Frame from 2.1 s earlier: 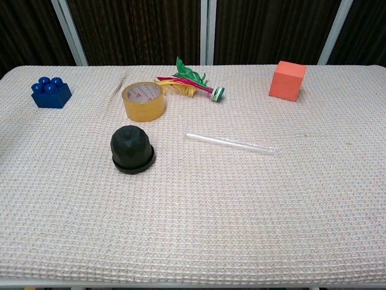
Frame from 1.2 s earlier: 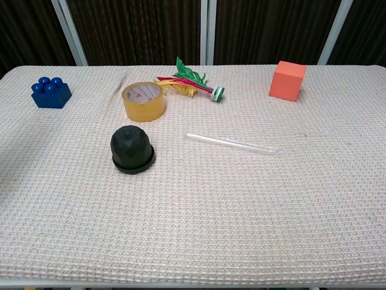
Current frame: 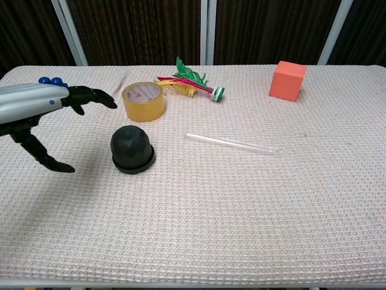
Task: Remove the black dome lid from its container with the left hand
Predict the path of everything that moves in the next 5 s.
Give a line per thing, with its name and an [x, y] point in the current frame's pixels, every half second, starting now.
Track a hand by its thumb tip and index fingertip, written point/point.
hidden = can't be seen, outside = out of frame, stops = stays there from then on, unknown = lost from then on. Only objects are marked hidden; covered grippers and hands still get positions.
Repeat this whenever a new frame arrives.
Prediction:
left robot hand: [74, 170]/[116, 107] [96, 174]/[134, 115] [110, 175]/[143, 119] [117, 176]/[148, 124] [120, 176]/[150, 125] [122, 176]/[152, 126] [124, 176]/[154, 126] [126, 174]/[155, 125] [127, 173]/[156, 124] [126, 172]/[155, 124] [127, 169]/[154, 125]

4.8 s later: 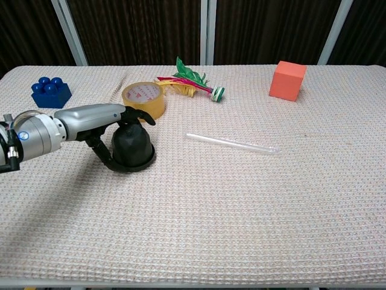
black dome lid: [132, 144] [133, 139] [130, 126] [96, 90] [83, 82] [91, 72] [105, 78] [101, 71] [152, 101] [146, 97] [150, 96]
black round dice tray: [134, 155] [135, 150] [134, 137] [101, 103] [88, 96] [96, 87] [108, 93] [103, 85] [154, 115] [148, 110] [153, 110]
left robot hand: [126, 171]/[154, 124] [128, 165]/[154, 125] [125, 153]/[148, 118] [91, 118]/[117, 81] [80, 110]/[104, 72] [86, 101]/[112, 62] [101, 108]/[124, 67] [96, 100]/[120, 62] [147, 130]/[172, 89] [140, 125]/[165, 86] [143, 126]/[172, 84]

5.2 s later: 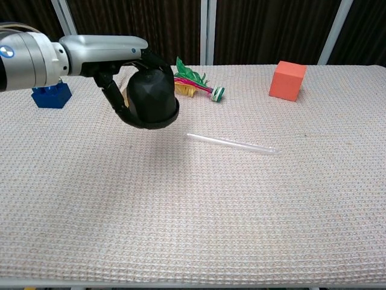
black dome lid: [151, 95] [115, 74] [103, 81] [103, 111] [111, 131] [112, 138] [113, 138] [112, 140] [111, 133] [97, 114] [79, 106]
black round dice tray: [154, 110] [117, 87] [106, 94] [107, 123] [114, 142] [116, 148] [116, 148] [115, 151] [117, 149] [120, 146] [120, 146]
left robot hand: [144, 126]/[174, 83] [109, 102]/[133, 62] [98, 109]/[121, 71] [97, 138]/[121, 100] [106, 156]/[128, 121] [106, 160]/[130, 125] [104, 157]/[129, 120] [104, 156]/[127, 122] [103, 148]/[125, 115] [89, 129]/[110, 96] [70, 119]/[91, 85]

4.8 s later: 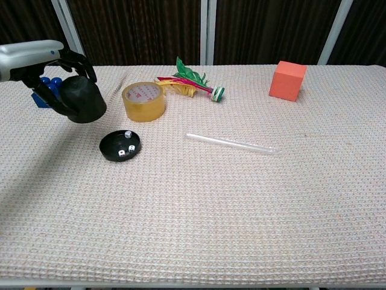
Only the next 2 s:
black dome lid: [83, 99] [76, 116] [80, 126] stops
left robot hand: [76, 114]/[95, 81] [60, 122]/[83, 83] [43, 113]/[67, 55] outside outside

